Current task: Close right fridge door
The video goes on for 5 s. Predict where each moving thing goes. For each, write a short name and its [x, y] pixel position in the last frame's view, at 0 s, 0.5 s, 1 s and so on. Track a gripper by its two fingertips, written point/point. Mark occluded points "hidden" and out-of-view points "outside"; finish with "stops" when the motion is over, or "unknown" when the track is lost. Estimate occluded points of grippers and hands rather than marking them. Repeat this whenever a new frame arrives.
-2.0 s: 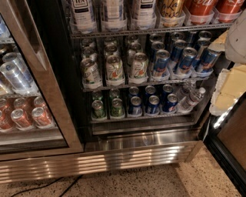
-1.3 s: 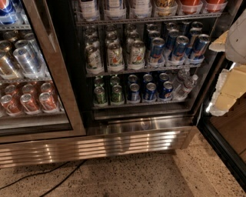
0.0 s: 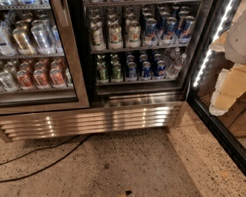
glass fridge door with metal frame: [223, 85] [214, 76] [182, 64] [148, 56] [126, 57] [104, 57] [96, 61] [97, 65] [100, 70] [102, 73] [102, 73]
robot gripper with yellow fingers: [209, 47]/[214, 113] [209, 48]/[214, 113] [209, 47]/[214, 113] [210, 47]/[214, 113] [210, 47]/[214, 113] [210, 47]/[214, 113] [211, 47]/[215, 113] [211, 47]/[215, 113] [210, 47]/[214, 113] [208, 52]/[212, 108] [205, 67]/[206, 95]

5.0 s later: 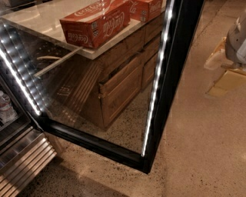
glass fridge door with metal frame: [102, 73] [102, 73] [102, 73] [102, 73] [102, 73] [102, 73] [102, 73] [102, 73] [102, 73] [117, 75] [163, 79]
robot gripper with yellow fingers: [205, 67]/[206, 95] [205, 75]/[206, 84] [206, 76]/[207, 81] [203, 72]/[204, 76] [197, 58]/[199, 62] [189, 52]/[191, 55] [183, 49]/[185, 53] [175, 48]/[177, 52] [166, 48]/[168, 51] [156, 47]/[158, 50] [156, 47]/[159, 50]

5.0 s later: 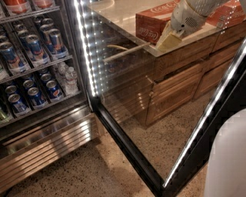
glass fridge door with metal frame: [163, 79] [173, 78] [183, 77] [163, 68] [144, 58] [136, 53] [154, 56] [171, 59] [170, 59] [159, 57] [148, 56]

